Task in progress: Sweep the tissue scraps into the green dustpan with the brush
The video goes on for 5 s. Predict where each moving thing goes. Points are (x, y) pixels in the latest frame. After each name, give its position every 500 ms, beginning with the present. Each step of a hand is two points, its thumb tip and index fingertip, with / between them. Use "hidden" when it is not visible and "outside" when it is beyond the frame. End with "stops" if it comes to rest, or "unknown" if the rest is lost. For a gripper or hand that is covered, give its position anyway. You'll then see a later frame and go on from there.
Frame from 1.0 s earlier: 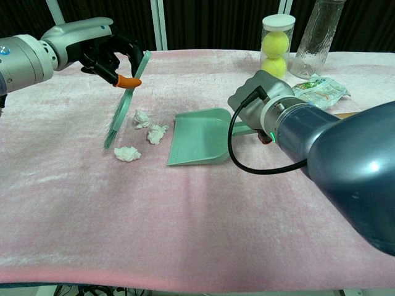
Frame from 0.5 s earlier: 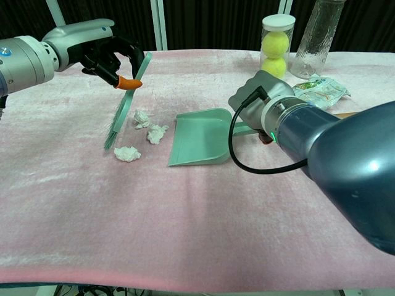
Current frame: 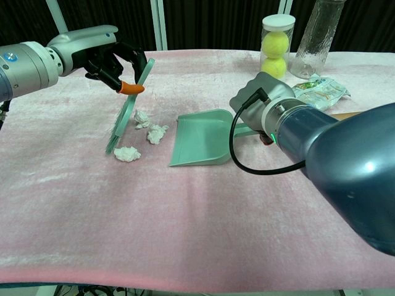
green hand brush: (127, 113) (137, 125) (183, 121) (197, 99) (166, 99) (147, 121) (161, 131) (195, 128) (199, 103) (182, 83) (166, 87)
crumpled white tissue: (141, 120) (145, 121) (161, 126) stops
crumpled white tissue: (157, 134) (157, 134) hidden hidden (183, 135) (184, 141) (185, 142) hidden (203, 138) (201, 133) (201, 129)
crumpled white tissue: (127, 154) (131, 157) (155, 164) (160, 161) (161, 161) (164, 163) (164, 163) hidden (172, 160) (168, 156) (166, 152)
left robot hand: (144, 89)/(139, 81) (156, 101)/(151, 94) (206, 96)/(198, 89) (217, 70)/(206, 64) (183, 69)/(174, 63) (166, 91)/(157, 85) (180, 103)/(172, 97) (216, 101)/(206, 95) (218, 76)/(208, 70) (200, 54)/(191, 48) (186, 61)/(178, 55)

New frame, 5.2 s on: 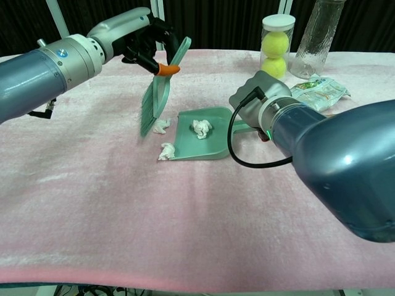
green hand brush: (160, 92) (168, 112) (195, 117) (220, 101) (226, 82) (197, 54) (140, 73) (104, 103) (80, 118) (89, 129) (92, 131)
green dustpan: (210, 133) (211, 133) (214, 133) (216, 133) (216, 133) (214, 134) (216, 133) (222, 133) (224, 136) (227, 138) (230, 143)
crumpled white tissue: (161, 126) (162, 126) hidden hidden (204, 125) (202, 125) (204, 125) (208, 124) (209, 127) (212, 129) (211, 133)
crumpled white tissue: (202, 128) (203, 128) (204, 128) hidden (214, 132) (212, 133) (214, 133) (218, 132) (219, 135) (222, 138) (223, 143)
crumpled white tissue: (167, 152) (169, 152) (192, 150) (219, 147) (218, 149) (218, 149) (219, 149) (224, 148) (226, 151) (230, 154) (238, 158)
left robot hand: (180, 68)/(172, 62) (191, 92)/(184, 85) (220, 95)/(211, 89) (243, 75)/(233, 68) (249, 54)/(238, 47) (221, 20)/(208, 10) (164, 49)/(158, 38) (131, 90)/(129, 77) (110, 113)/(113, 97) (94, 118)/(113, 84) (84, 111)/(105, 68)
right robot hand: (264, 133)/(251, 118) (265, 134)/(253, 118) (268, 134)/(255, 118) (271, 134)/(258, 117) (271, 134)/(258, 117) (271, 135)/(257, 118) (273, 135)/(260, 118) (278, 134)/(265, 117) (280, 137)/(268, 120) (284, 142)/(268, 121) (291, 144)/(255, 106)

